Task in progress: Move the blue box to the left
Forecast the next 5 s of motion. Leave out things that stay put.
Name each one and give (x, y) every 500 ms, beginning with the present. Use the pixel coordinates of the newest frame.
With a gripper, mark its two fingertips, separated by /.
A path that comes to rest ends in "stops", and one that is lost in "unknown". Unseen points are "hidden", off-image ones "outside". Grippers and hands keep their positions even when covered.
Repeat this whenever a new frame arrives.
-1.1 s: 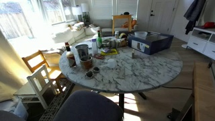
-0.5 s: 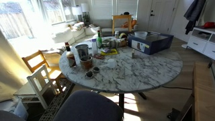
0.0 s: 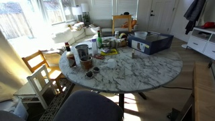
gripper: outside outside (197, 7)/(182, 8) (198, 17)/(181, 18) (197, 17)/(180, 17) (185, 26)/(170, 24) (176, 36)/(164, 33) (166, 42)/(160, 40) (161, 45)/(160, 45) (163, 45)/(162, 45) (170, 45)/(170, 45)

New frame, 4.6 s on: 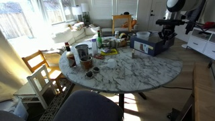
blue shoe box: (153, 44) (155, 44) (157, 44) (159, 44) (158, 46) (156, 48) (152, 52) (150, 54) (148, 56) (146, 58) (144, 59)
clear plastic tub: (143, 36) (145, 36) (146, 36) (147, 37) (145, 38) (144, 40) (140, 44) (138, 47) (136, 49) (135, 51) (134, 52)
small beige bottle: (133, 54) (133, 54) (133, 54) (133, 54) (133, 54) (131, 55) (123, 59) (120, 60) (119, 60) (118, 60) (117, 62)
gripper: (164, 45)/(164, 45) (172, 45)/(171, 45) (175, 42)/(175, 42) (174, 43)/(174, 43) (174, 45)/(174, 45) (175, 46)/(175, 46) (173, 48)/(172, 48) (171, 50)/(170, 50) (165, 53)/(165, 54) (162, 57)/(161, 57) (161, 56)/(158, 57)

